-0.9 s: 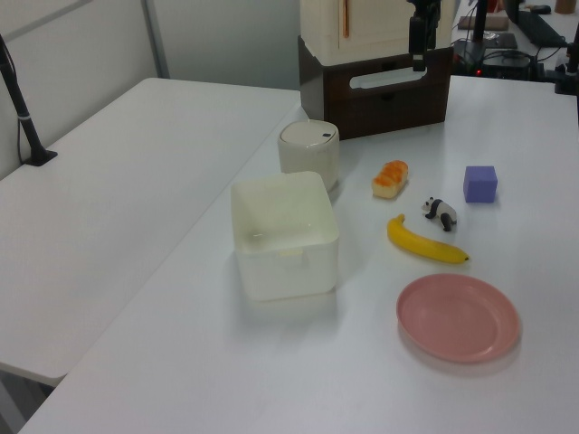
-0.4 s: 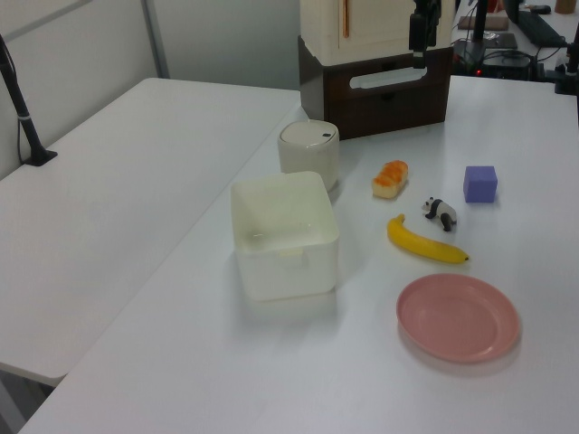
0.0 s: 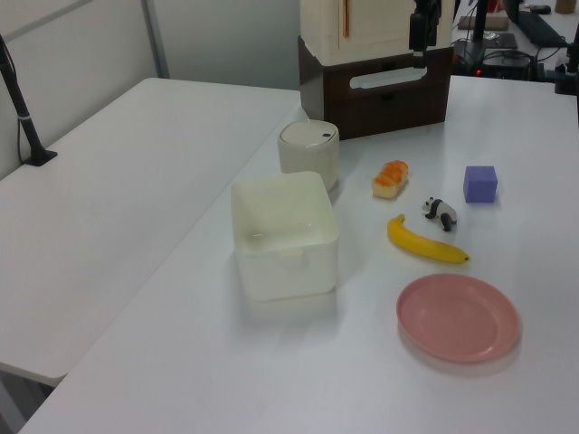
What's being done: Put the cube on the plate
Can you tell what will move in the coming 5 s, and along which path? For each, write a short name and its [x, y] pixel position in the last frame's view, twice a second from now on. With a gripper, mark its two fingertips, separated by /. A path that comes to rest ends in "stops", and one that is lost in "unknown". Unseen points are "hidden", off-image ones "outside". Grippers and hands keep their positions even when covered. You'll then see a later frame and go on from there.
purple cube: [480, 184] [480, 184] [480, 184] [480, 184] [480, 184] [480, 184] [470, 180] [455, 213] [466, 273] [456, 299] [455, 298]
gripper: [430, 47]/[420, 68] [436, 40]/[427, 61] [462, 56]/[459, 76] [477, 124]/[482, 144] [478, 163]/[485, 183] [483, 173]/[487, 187] [474, 169]/[478, 181] [449, 191]/[459, 206] [469, 256]/[484, 276] [453, 268]/[479, 304] [429, 223]/[447, 257]

